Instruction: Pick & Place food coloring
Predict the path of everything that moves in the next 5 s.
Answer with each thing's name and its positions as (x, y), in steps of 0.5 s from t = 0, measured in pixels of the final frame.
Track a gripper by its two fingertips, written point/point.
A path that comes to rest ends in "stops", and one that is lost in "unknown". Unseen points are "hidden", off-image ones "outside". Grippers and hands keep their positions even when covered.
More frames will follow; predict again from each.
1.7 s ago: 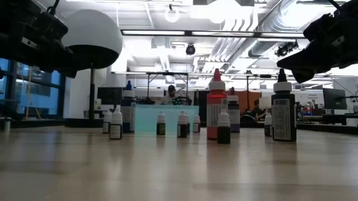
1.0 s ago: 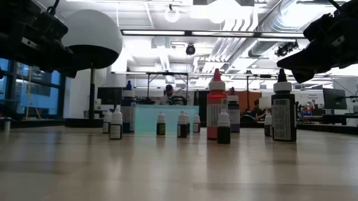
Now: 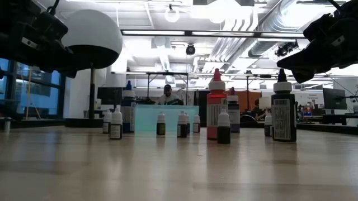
robot's right gripper: (277, 66)/(277, 66) (277, 66)/(277, 66) (276, 59)/(276, 60) (264, 36)/(263, 39) (248, 56)/(248, 58) (236, 81)/(239, 82) (238, 95)/(243, 96) (233, 97)/(241, 100) (230, 95)/(237, 96) (220, 102)/(228, 104) (223, 104)/(229, 106)

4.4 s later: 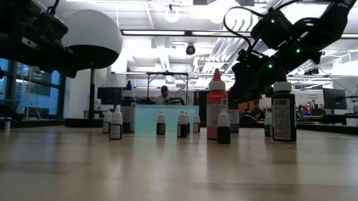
large purple food coloring bottle: (233, 112) (232, 112) (231, 112) (226, 98) (216, 74) (201, 40) (185, 33) (167, 57) (157, 79) (154, 95) (152, 104)
robot's right gripper: (222, 102)/(229, 104) (222, 104)/(229, 105) (224, 104)/(229, 105) (222, 101)/(227, 102) (207, 62)/(211, 63) (194, 24)/(198, 28) (177, 15)/(180, 19) (158, 48)/(162, 51) (151, 71)/(155, 72) (149, 86)/(155, 87) (149, 95)/(155, 96)

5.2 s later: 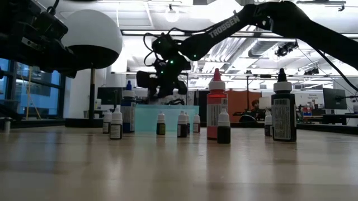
robot's right gripper: (150, 96)/(155, 97) (150, 99)/(155, 100) (149, 104)/(154, 105) (146, 104)/(152, 105) (145, 103)/(151, 105) (149, 90)/(155, 91) (165, 47)/(171, 49) (203, 31)/(206, 34) (236, 19)/(236, 26) (274, 41)/(270, 48) (286, 44)/(279, 54)

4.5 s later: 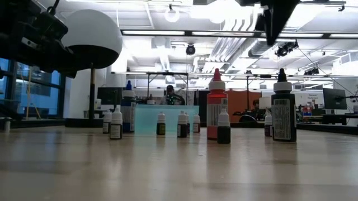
large black food coloring bottle: (284, 109) (284, 109) (284, 109) (284, 109) (284, 109) (285, 109) (282, 95) (279, 79) (250, 34) (208, 20) (180, 52)
robot's right gripper: (274, 41)/(270, 48) (286, 44)/(279, 54) (280, 51)/(269, 61) (289, 77)/(275, 83) (291, 90)/(280, 95) (289, 91)/(282, 95) (288, 91)/(283, 94) (286, 74)/(283, 79) (255, 14)/(255, 20) outside/(215, 3) (174, 46)/(177, 48)

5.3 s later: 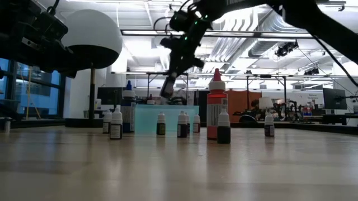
large black food coloring bottle: (169, 84) (166, 95) (166, 100) (166, 103) (167, 107) (167, 109) (163, 109) (160, 109) stops
robot's right gripper: (169, 76)/(173, 78) (166, 87)/(170, 89) (168, 87)/(172, 89) (166, 95)/(170, 96) (165, 100)/(170, 101) (164, 100)/(168, 102) (166, 101)/(170, 103) (163, 100)/(168, 102) (167, 89)/(172, 91) (185, 55)/(188, 59) (203, 28)/(202, 36)

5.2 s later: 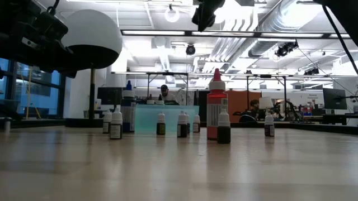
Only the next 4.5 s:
large red food coloring bottle: (217, 108) (217, 108) (217, 108) (217, 108) (217, 108) (217, 108) (217, 108) (214, 107) (213, 106) (208, 89)
robot's right gripper: (205, 22)/(201, 29) (219, 17)/(216, 27) (222, 44)/(225, 51) (222, 54)/(227, 67) (222, 70)/(222, 78) (216, 78)/(217, 85) (216, 88)/(217, 92) (215, 89)/(216, 92) (215, 89)/(216, 92) (210, 72)/(212, 76)

